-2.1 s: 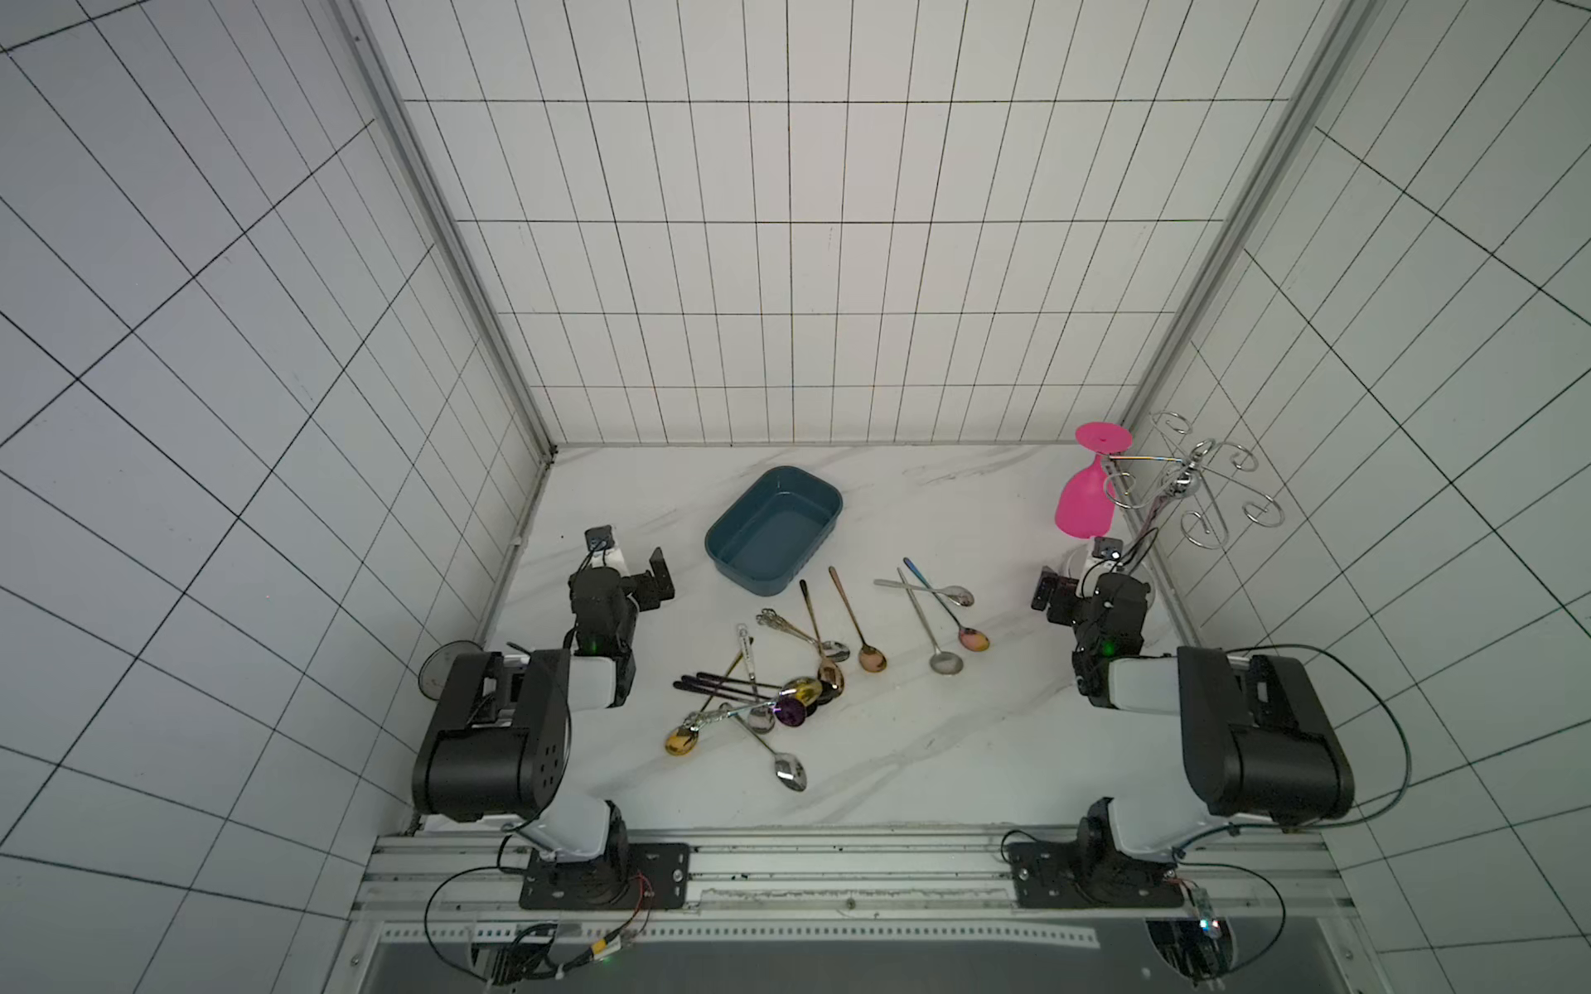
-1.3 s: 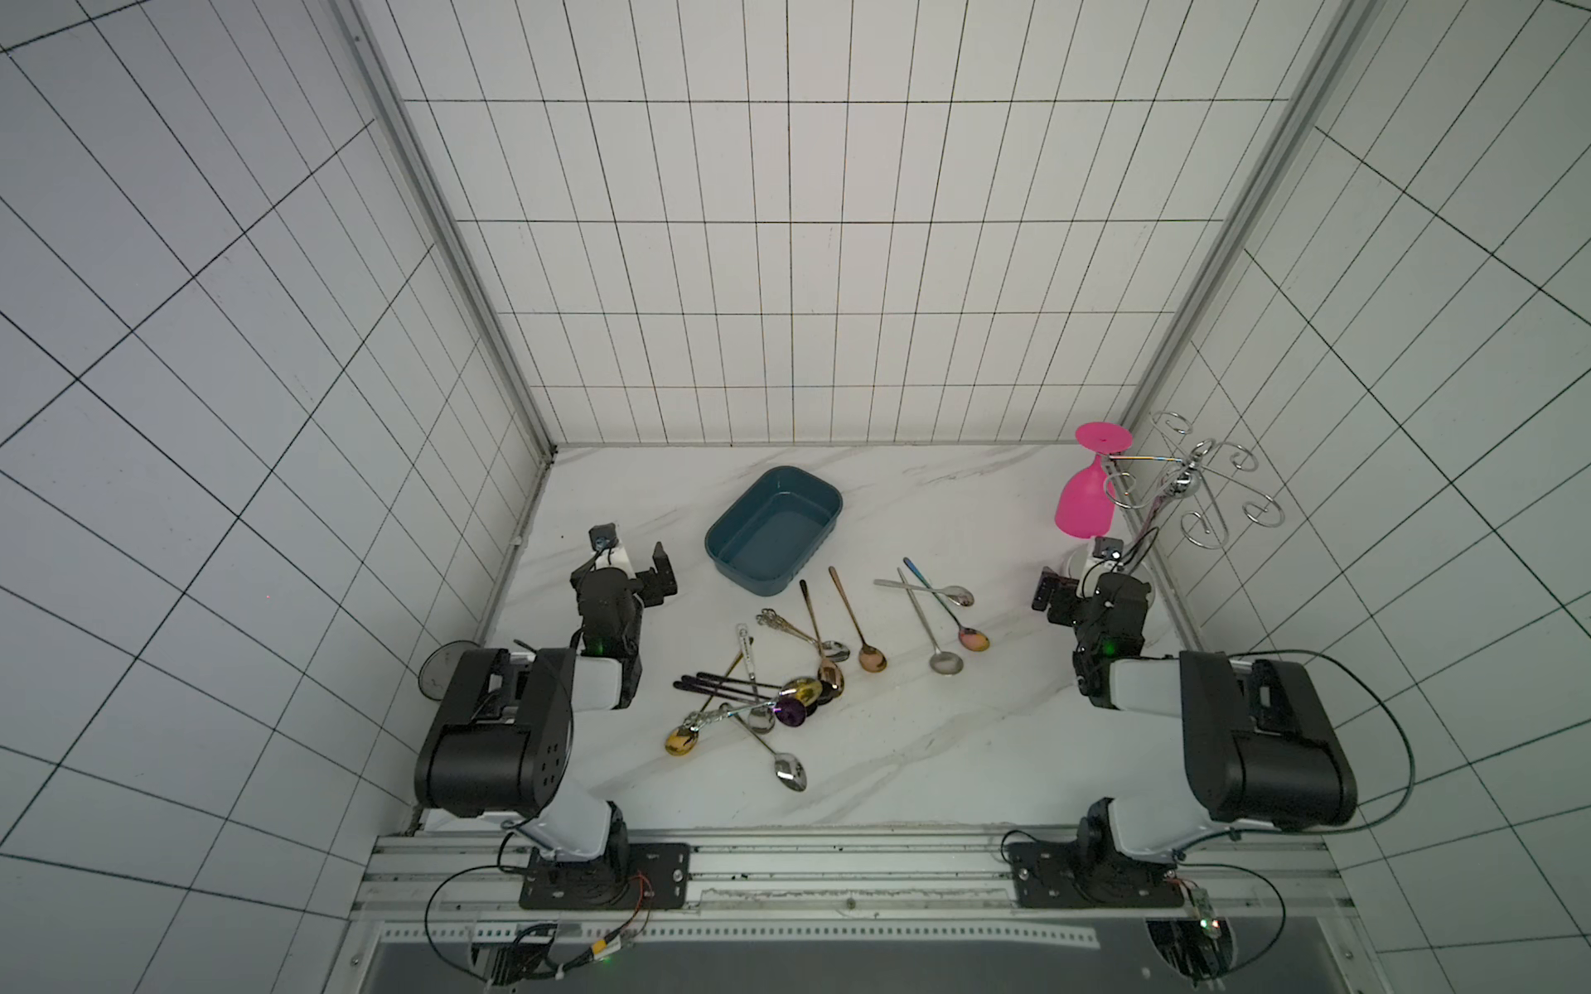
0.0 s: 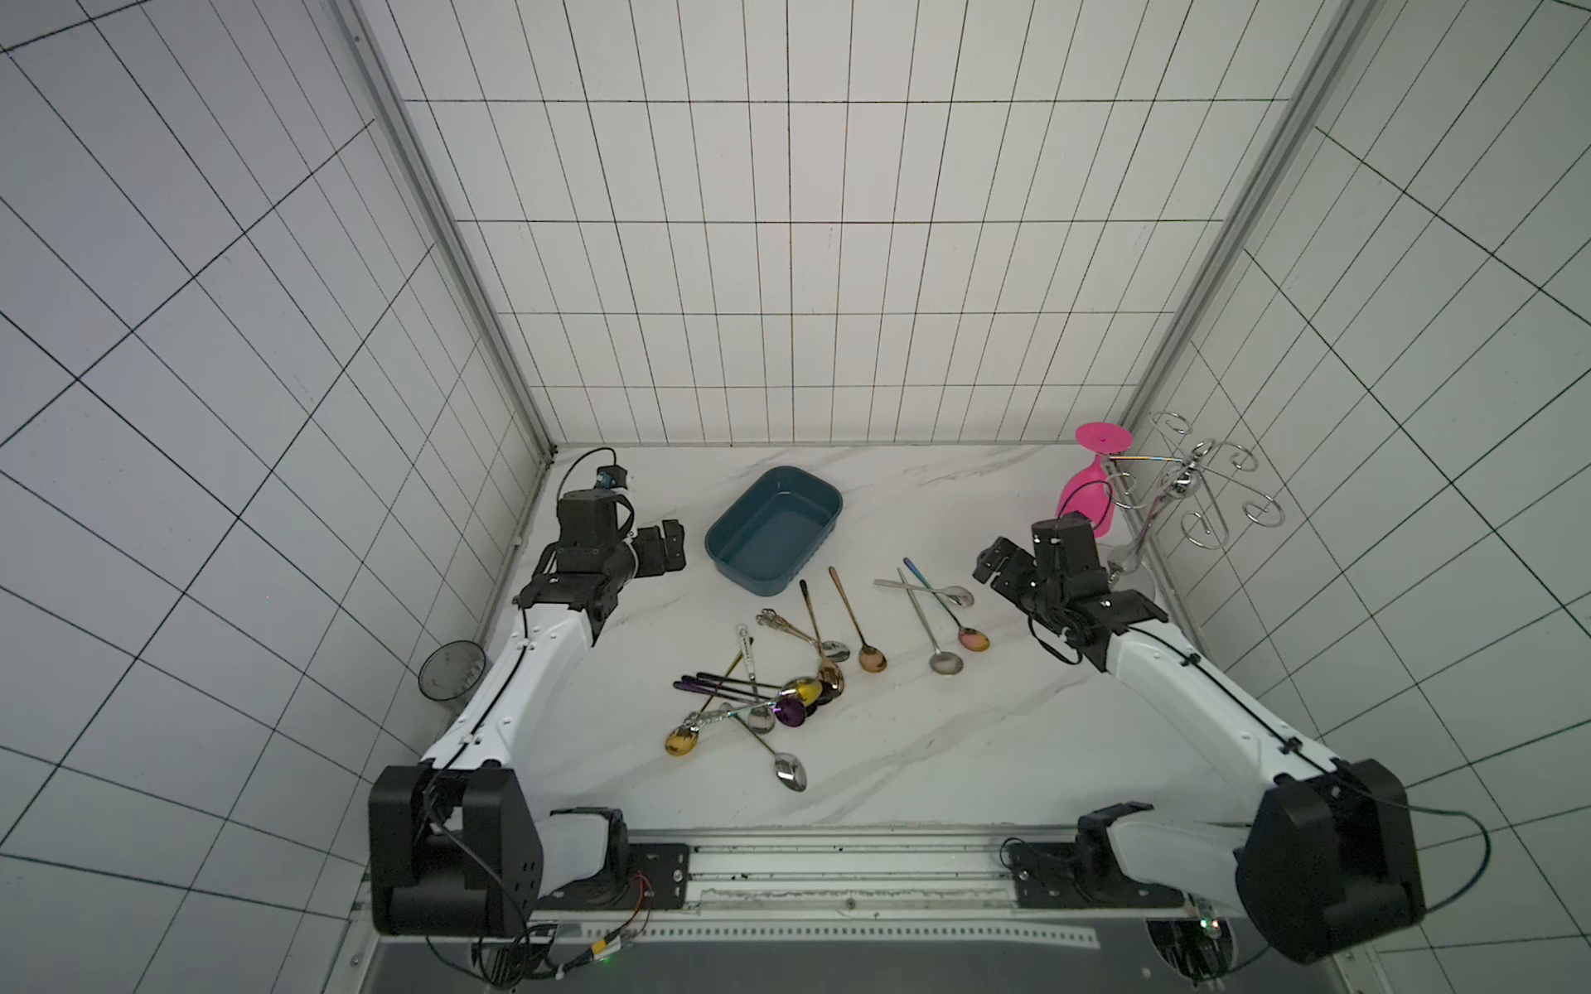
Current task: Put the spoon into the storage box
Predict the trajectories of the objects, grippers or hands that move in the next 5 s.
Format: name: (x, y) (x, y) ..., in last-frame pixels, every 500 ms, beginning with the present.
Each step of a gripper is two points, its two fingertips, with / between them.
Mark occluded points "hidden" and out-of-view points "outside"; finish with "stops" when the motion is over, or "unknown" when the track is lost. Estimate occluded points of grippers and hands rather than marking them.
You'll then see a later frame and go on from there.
teal storage box: (773, 529) (773, 529) (773, 529) (773, 529) (774, 531) (783, 528) (833, 520) (936, 553) (991, 589) (995, 599) (950, 611)
black spoon: (758, 688) (758, 688) (758, 688) (758, 688) (758, 688) (758, 688) (758, 688) (758, 688) (759, 688) (758, 686) (695, 662)
gold spoon with black handle: (763, 686) (763, 686) (763, 686) (763, 686) (763, 686) (763, 686) (763, 686) (763, 686) (764, 686) (762, 685) (682, 682)
purple spoon: (743, 701) (743, 701) (743, 701) (743, 701) (743, 701) (743, 701) (743, 701) (743, 701) (745, 700) (749, 697) (694, 683)
ornate silver spoon: (746, 703) (746, 703) (746, 703) (746, 703) (746, 703) (746, 703) (746, 703) (746, 703) (746, 703) (742, 703) (694, 696)
small round silver spoon: (753, 681) (753, 681) (753, 681) (753, 681) (753, 681) (753, 681) (753, 681) (753, 681) (753, 681) (750, 680) (701, 665)
robot's left gripper: (620, 538)/(680, 531) (606, 533)/(668, 526) (601, 534)/(664, 526) (599, 534)/(663, 526) (598, 533)/(661, 525) (596, 532)/(661, 524) (627, 533)/(687, 536) (732, 591)/(775, 626) (786, 663)/(814, 718) (786, 652)/(811, 699) (697, 608)/(734, 640)
robot's right gripper: (979, 556)/(1029, 591) (880, 532)/(929, 563) (809, 514)/(855, 544) (799, 532)/(836, 557) (810, 544)/(823, 552) (819, 545)/(822, 547) (882, 522)/(885, 524) (986, 570)/(990, 571) (1047, 601)/(1051, 602) (1049, 608)/(1053, 610) (1002, 612)/(1006, 613)

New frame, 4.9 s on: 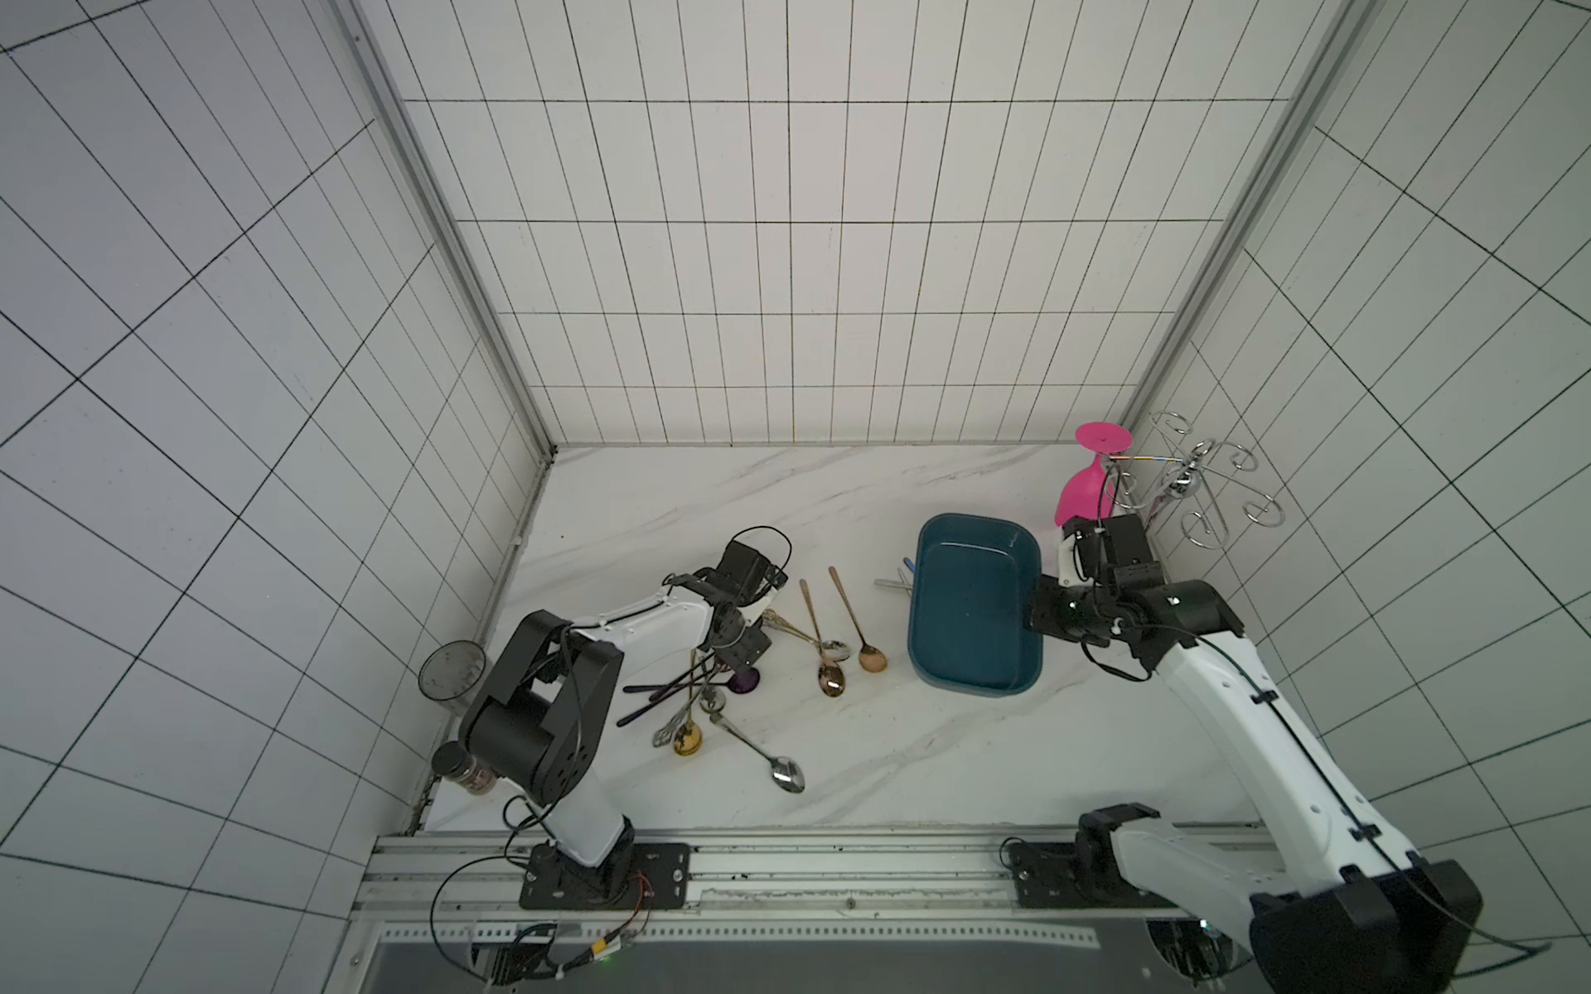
teal storage box: (974, 604) (850, 639) (761, 673) (798, 662) (868, 639) (834, 628) (788, 588) (829, 581) (874, 582) (853, 594) (841, 609)
shiny copper spoon: (818, 639) hidden (818, 639) (822, 634) hidden (920, 611) stops
silver spoon with gold handle: (803, 634) (803, 634) (803, 634) hidden hidden (900, 589) (900, 589) (900, 589) hidden (912, 589) (912, 589)
matte bronze spoon: (858, 624) hidden (858, 624) (858, 624) (898, 600) (916, 594) (917, 594) (918, 594) (932, 591) stops
robot's left gripper: (714, 618)/(748, 651) (664, 562)/(716, 592) (569, 548)/(636, 549) (574, 548)/(641, 547) (576, 548)/(642, 547) (576, 548)/(643, 547) (569, 549)/(636, 547) (573, 549)/(639, 547) (581, 550)/(647, 548) (618, 574)/(678, 583) (633, 589)/(690, 603)
robot's right gripper: (1022, 610)/(1026, 611) (888, 622)/(892, 622) (801, 647)/(804, 646) (834, 651)/(837, 651) (910, 631)/(913, 631) (879, 616)/(882, 616) (819, 585)/(822, 585) (868, 574)/(872, 574) (908, 574)/(912, 574) (881, 594)/(884, 595) (880, 607)/(884, 608)

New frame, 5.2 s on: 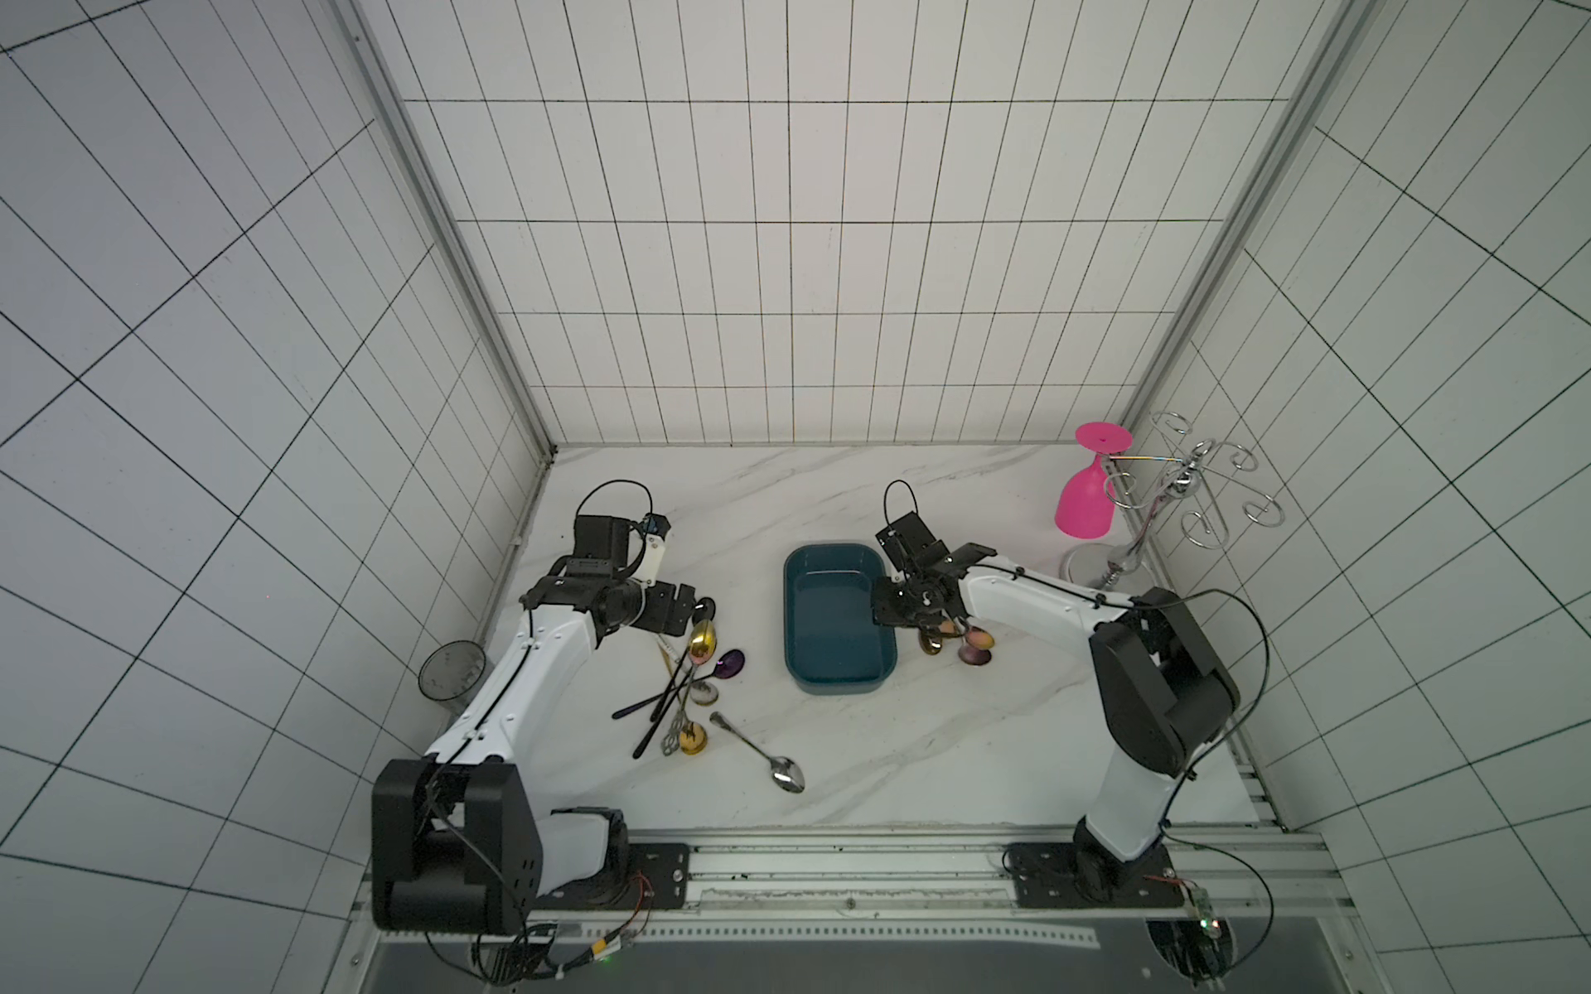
shiny copper spoon: (925, 611) (925, 611) (925, 611) (925, 611) (925, 610) (925, 606) (903, 608) (868, 614) (832, 621) (818, 627) (818, 631)
robot's right gripper: (881, 613)/(886, 613) (896, 587)/(911, 587) (930, 567)/(947, 568) (920, 567)/(932, 568) (921, 576)/(929, 576) (923, 575)/(926, 575) (926, 545)/(927, 545) (874, 553)/(875, 554) (823, 582)/(824, 583) (813, 603)/(815, 604) (813, 589)/(825, 592)

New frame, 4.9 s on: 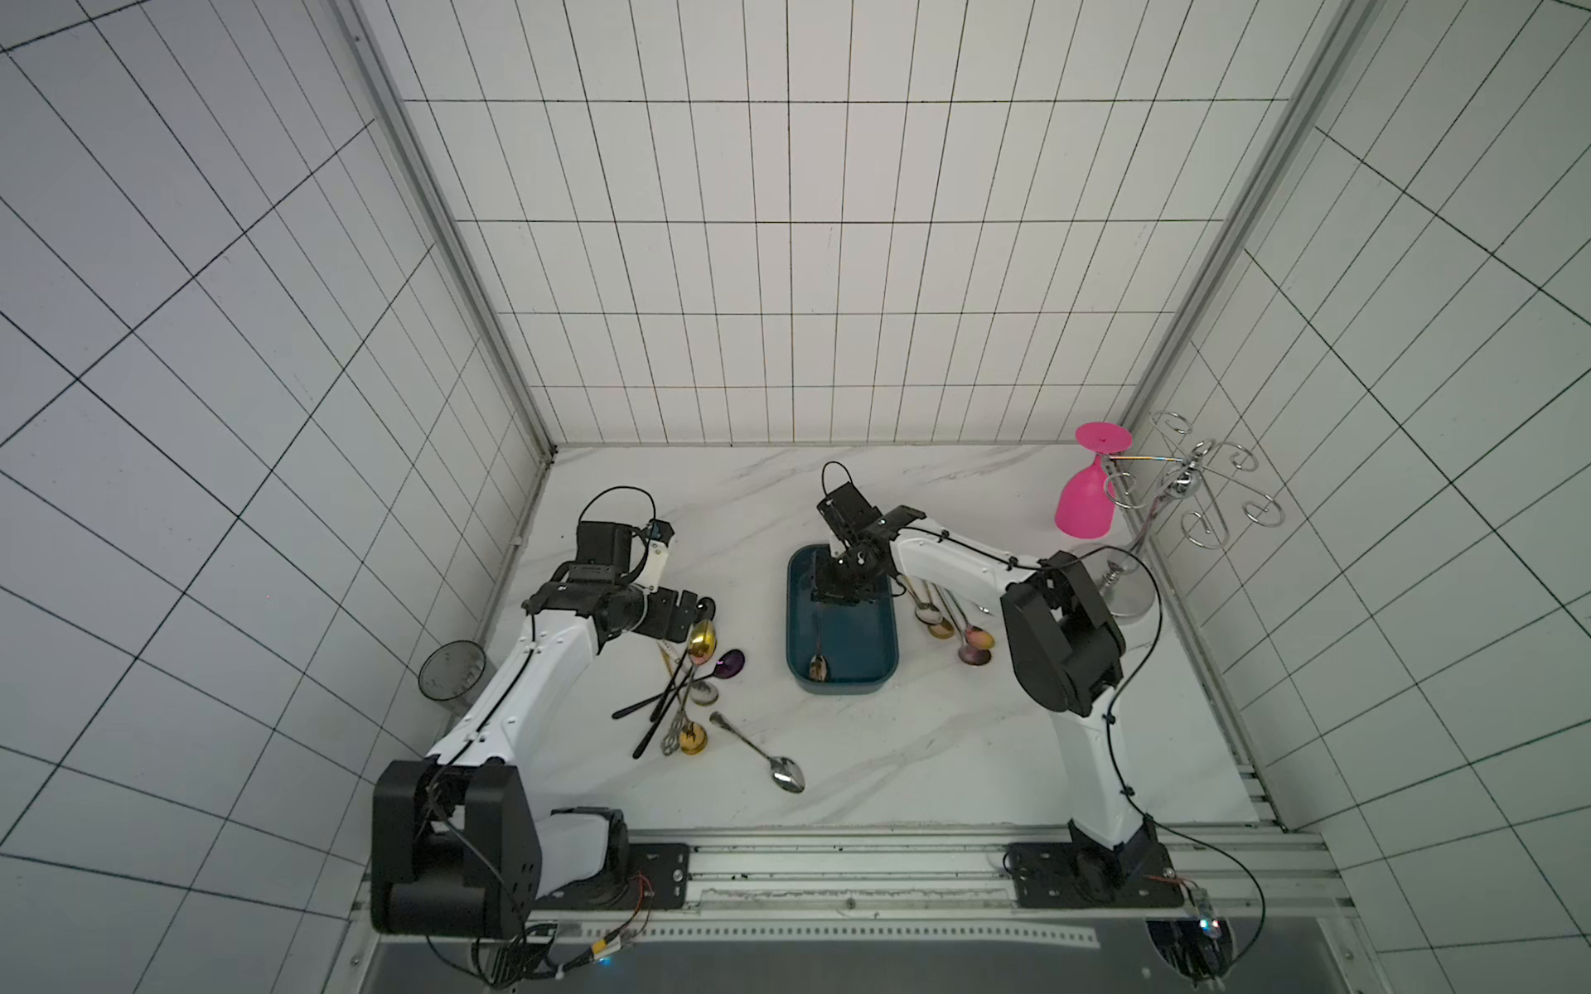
robot's left gripper: (640, 597)/(695, 612) (645, 623)/(693, 644) (649, 656)/(686, 675) (664, 665)/(681, 673) (669, 670)/(682, 676) (674, 669)/(682, 672) (677, 669)/(679, 670) (674, 660)/(675, 661) (665, 639)/(678, 645) (661, 661)/(682, 671) (668, 671)/(680, 676)
robot's right gripper: (810, 596)/(821, 599) (840, 552)/(861, 553) (902, 541)/(945, 542) (952, 534)/(1016, 535) stops

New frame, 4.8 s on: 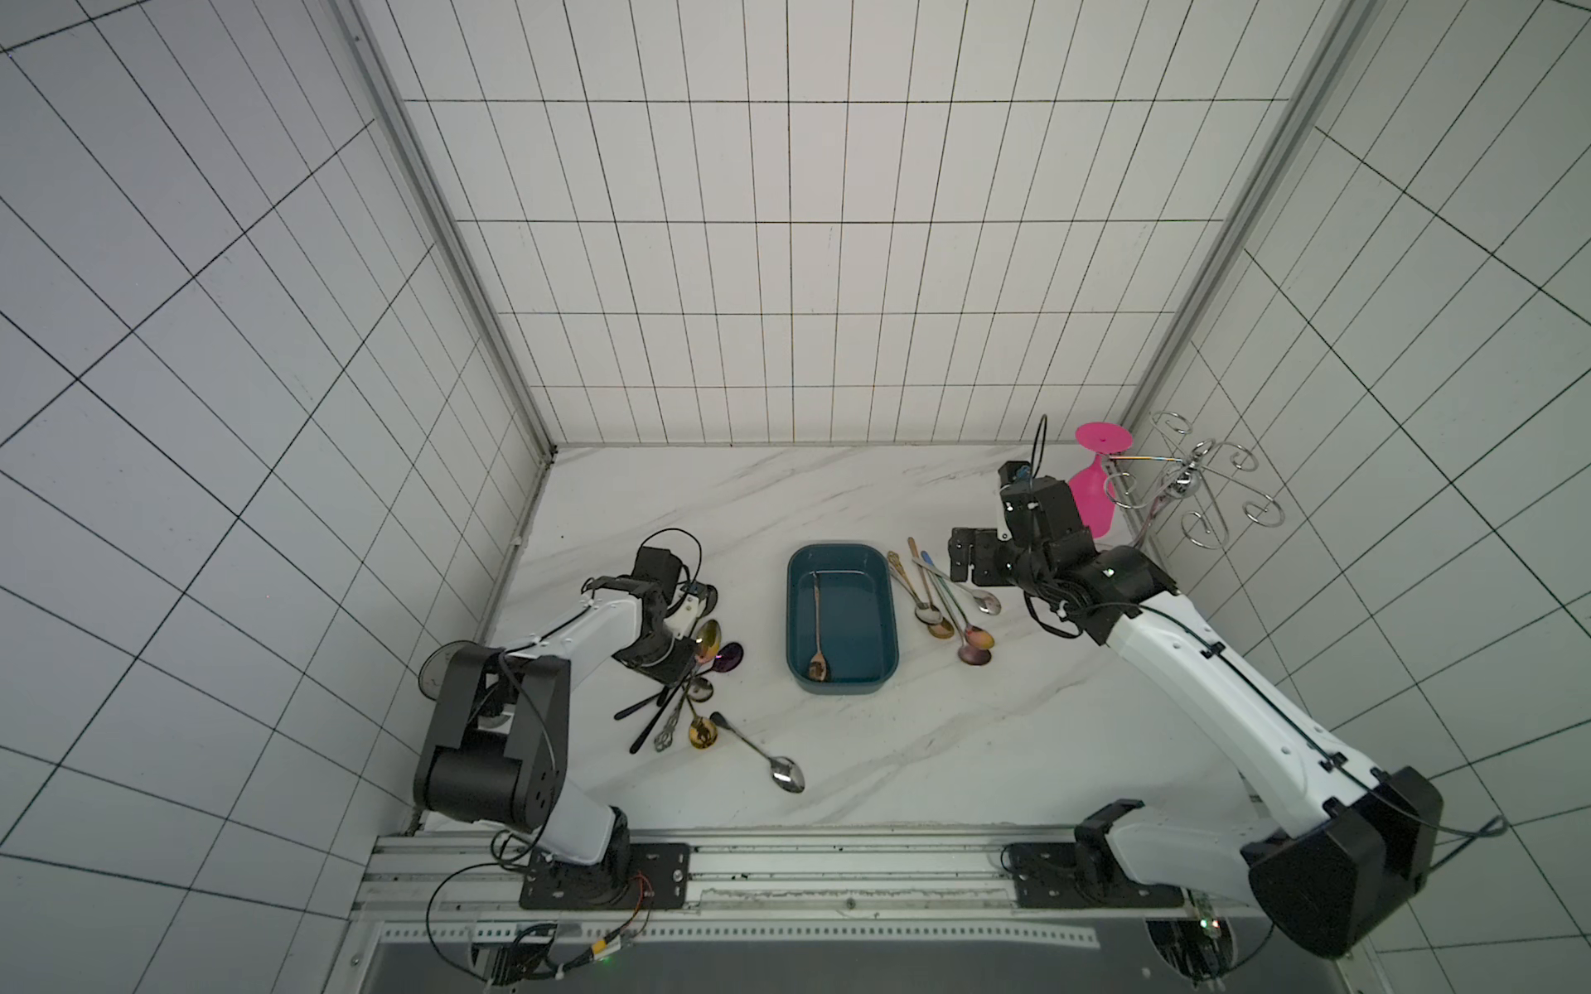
black spoon: (684, 641) (681, 639) (675, 628) (675, 625) (681, 622) (694, 624) (694, 624) (694, 624) (687, 617) (699, 577) (738, 550)
robot's left gripper: (664, 668)/(681, 676) (675, 671)/(676, 672) (669, 665)/(671, 665) (667, 658)/(668, 658) (672, 647)/(673, 647) (678, 640)/(680, 640) (648, 664)/(675, 669) (659, 669)/(678, 675) (667, 667)/(668, 667) (669, 637)/(670, 637) (711, 580)/(711, 582)
robot's right gripper: (952, 545)/(1018, 545) (952, 544)/(1019, 545) (953, 544)/(1020, 544) (953, 544)/(1020, 544) (944, 548)/(1007, 549) (864, 553)/(908, 568) (819, 544)/(862, 557) (831, 538)/(875, 550) (845, 530)/(889, 543) (851, 530)/(896, 540) (896, 547)/(940, 519)

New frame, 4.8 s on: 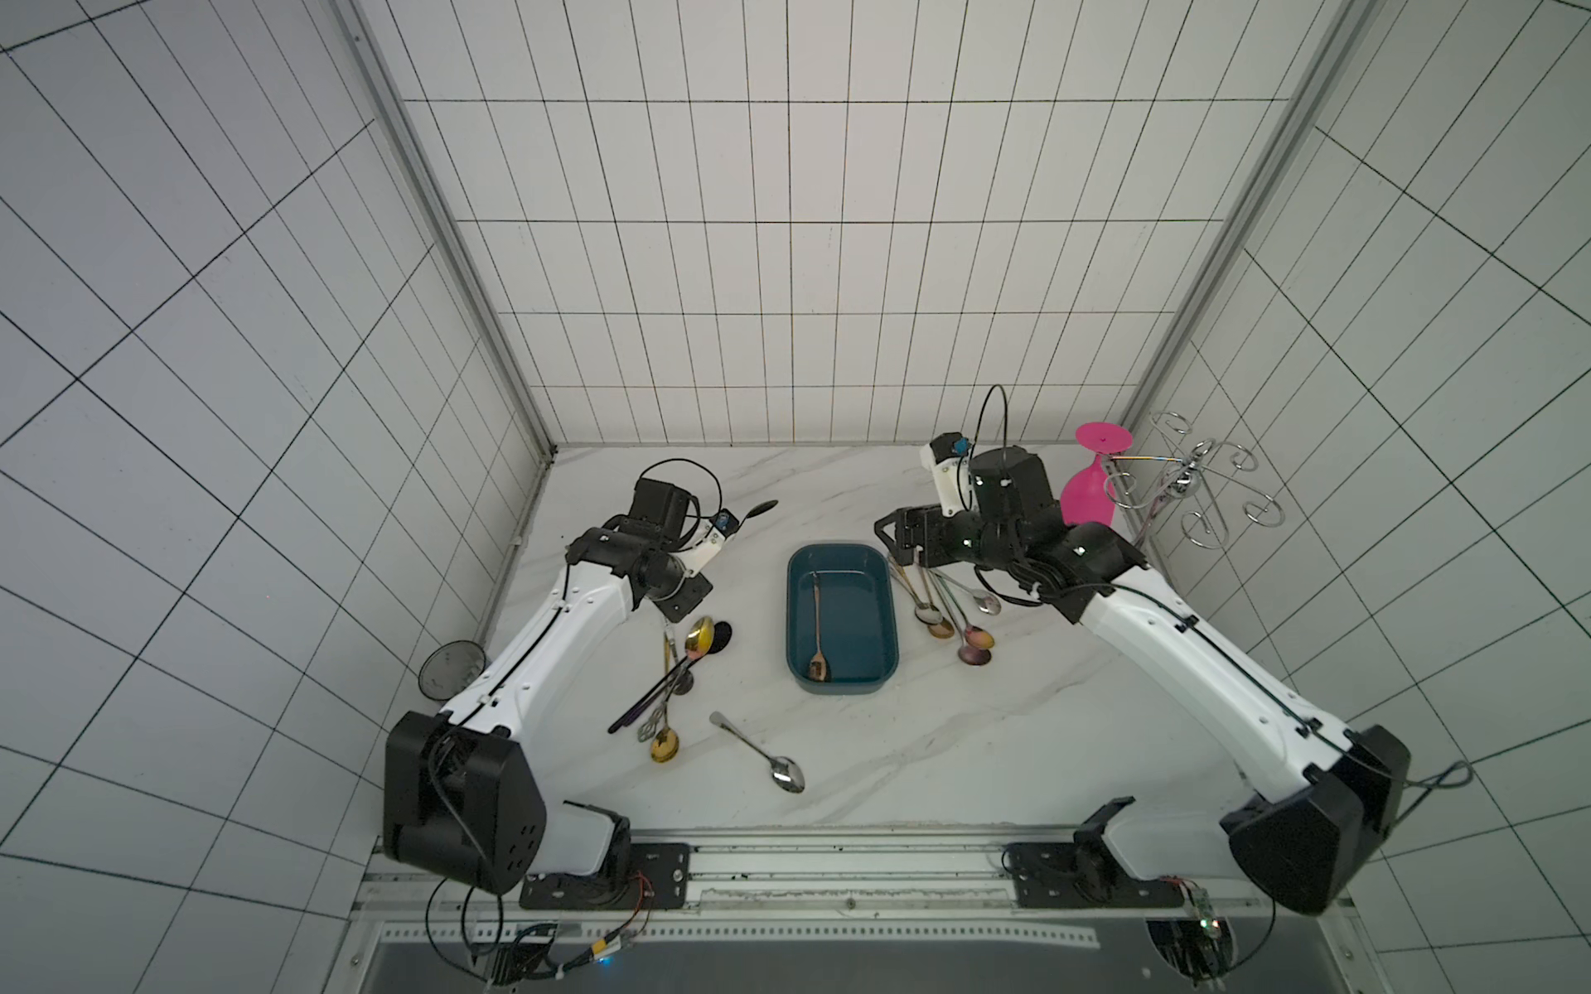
black spoon: (713, 539) (776, 567) (818, 585) (826, 586) (832, 583) (839, 577) (842, 577) (827, 606) (815, 626) stops
robot's left gripper: (686, 584)/(687, 585) (741, 585)/(742, 586) (760, 581)/(760, 582) (773, 580)/(772, 581) (779, 569)/(773, 590) (717, 513)/(734, 587) (653, 582)/(699, 629) (637, 662)/(677, 693) (614, 653)/(660, 667) (640, 621)/(676, 620) (654, 618)/(678, 613)
robot's right gripper: (878, 527)/(925, 519) (885, 573)/(916, 530) (848, 608)/(866, 565) (832, 609)/(844, 576) (836, 604)/(837, 602) (842, 589)/(844, 588) (832, 592)/(834, 593) (821, 612)/(823, 613) (810, 627)/(826, 633) (835, 597)/(860, 603) (905, 563)/(950, 565)

